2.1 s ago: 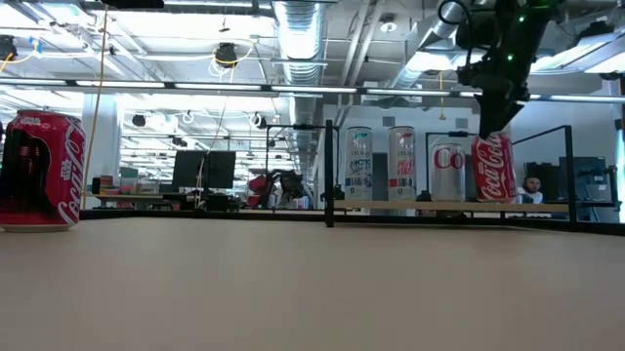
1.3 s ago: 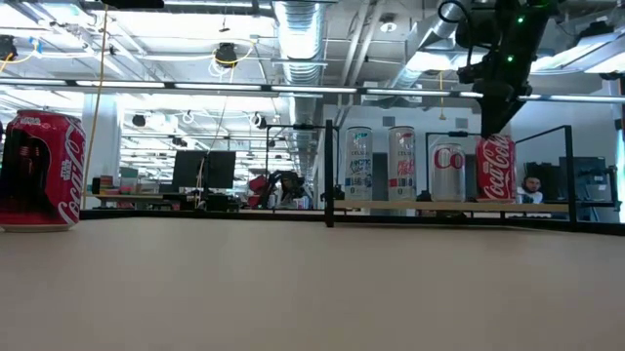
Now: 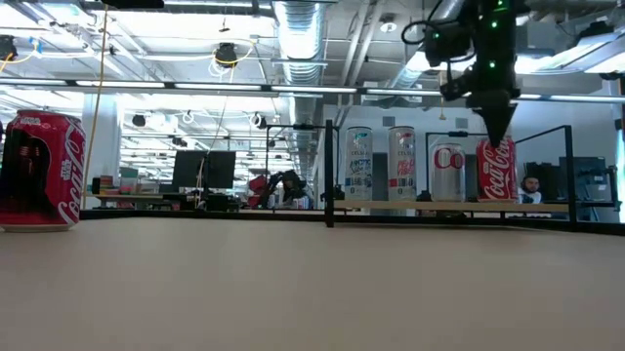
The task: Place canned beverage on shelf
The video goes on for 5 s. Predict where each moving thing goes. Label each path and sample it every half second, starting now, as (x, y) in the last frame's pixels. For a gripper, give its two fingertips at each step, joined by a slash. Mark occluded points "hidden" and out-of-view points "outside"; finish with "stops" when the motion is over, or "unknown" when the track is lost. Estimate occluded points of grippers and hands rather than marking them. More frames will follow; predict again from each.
robot's left gripper: outside/(166, 8) outside/(166, 8) outside/(166, 8) outside/(166, 8) outside/(166, 8) outside/(166, 8) outside/(166, 8) outside/(166, 8) (199, 17)/outside (109, 124)/(94, 100) (97, 123)/(58, 88)
robot's right gripper: (489, 158)/(489, 157) (496, 155)/(496, 155) (503, 155)/(503, 155) (495, 156)/(495, 156) (498, 174)/(498, 174) (492, 160)/(492, 160) (498, 138)/(498, 139) (491, 58)/(491, 60) (375, 15)/(374, 16) (368, 73)/(367, 73) (358, 97)/(357, 97)

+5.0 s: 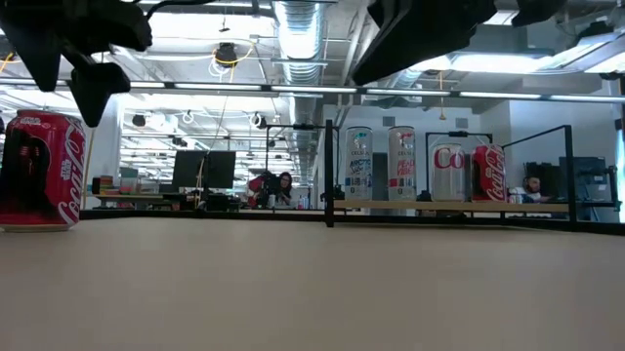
red Coca-Cola can: (41, 171) (41, 171) (68, 153) (130, 127) (283, 111) (337, 162) (341, 169) (345, 175) (346, 176) (346, 176) (335, 176)
robot's left gripper: (97, 123)/(58, 88) (73, 152)/(28, 128) (72, 172)/(34, 155) (152, 115)/(129, 91) (315, 109)/(290, 92) (343, 167)/(322, 153) (345, 161)/(321, 145) (268, 67)/(242, 35) (214, 96)/(207, 99) (195, 82)/(200, 94) (194, 84)/(200, 96)
robot's right gripper: (358, 97)/(357, 97) (362, 96)/(361, 96) (361, 96)/(360, 96) (376, 38)/(375, 39) outside outside (461, 12)/(459, 13) (423, 29)/(422, 30) (355, 60)/(348, 71) (346, 96)/(329, 111) (352, 127)/(329, 136)

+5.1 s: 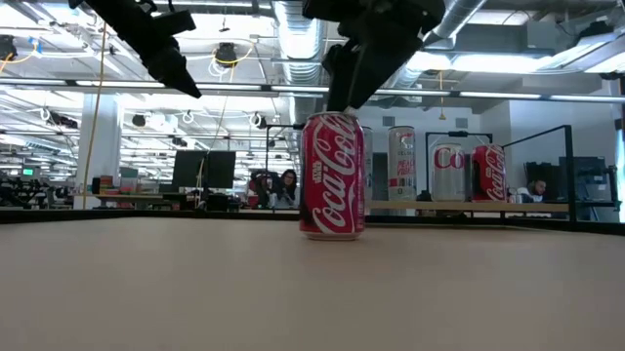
red Coca-Cola can: (332, 175) (332, 175) (332, 175) (332, 175) (332, 175) (330, 176) (378, 167) (439, 156) (489, 150) (496, 162) (501, 167)
robot's right gripper: (352, 122)/(329, 132) (344, 123)/(324, 129) (332, 115)/(320, 126) (326, 113)/(325, 128) (332, 137)/(331, 146) (326, 141)/(328, 148) (355, 111)/(349, 119) (444, 92)/(435, 99) (478, 132)/(479, 133) (481, 151)/(486, 152) (477, 137)/(485, 137)

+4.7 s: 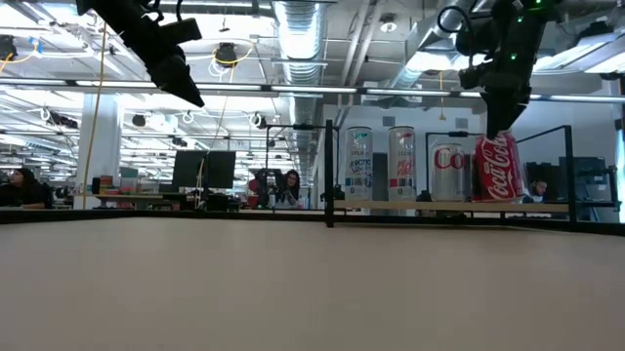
robot's right gripper: (481, 150)/(487, 151) (465, 121)/(474, 124) (463, 137)/(468, 139) (475, 145)/(475, 145) (486, 156)/(486, 156) (492, 156)/(493, 156) (504, 127)/(505, 127) outside outside outside outside

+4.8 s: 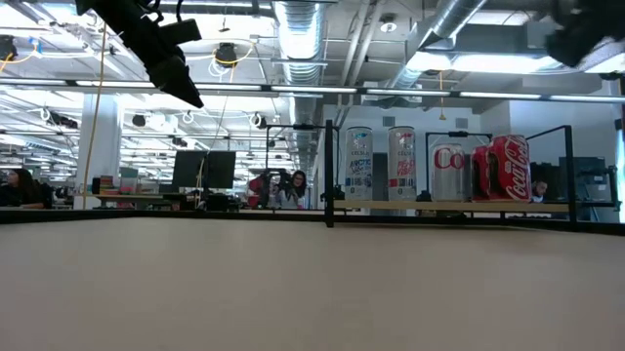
silver Diet Coke can: hidden hidden hidden hidden hidden (623, 148) (533, 138) (467, 150) (463, 164) stops
robot's right gripper: outside outside outside outside outside outside (533, 109)/(532, 122) (464, 147)/(460, 147) (470, 161)/(468, 160) (465, 162)/(464, 162) (463, 163)/(463, 162)

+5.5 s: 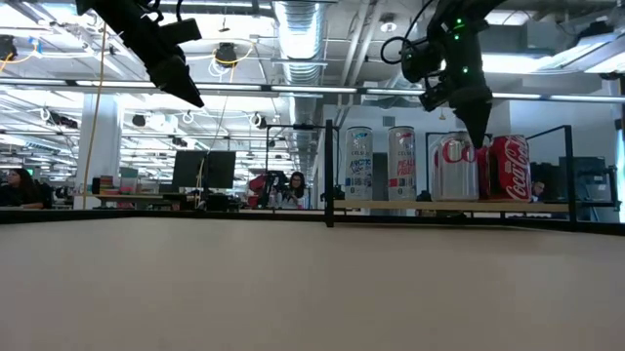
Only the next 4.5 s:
robot's right gripper: (473, 159)/(472, 158) (445, 120)/(448, 120) (424, 146)/(424, 146) (427, 153)/(427, 153) (438, 155)/(438, 155) (431, 139)/(431, 139) (517, 14)/(517, 16) outside outside outside

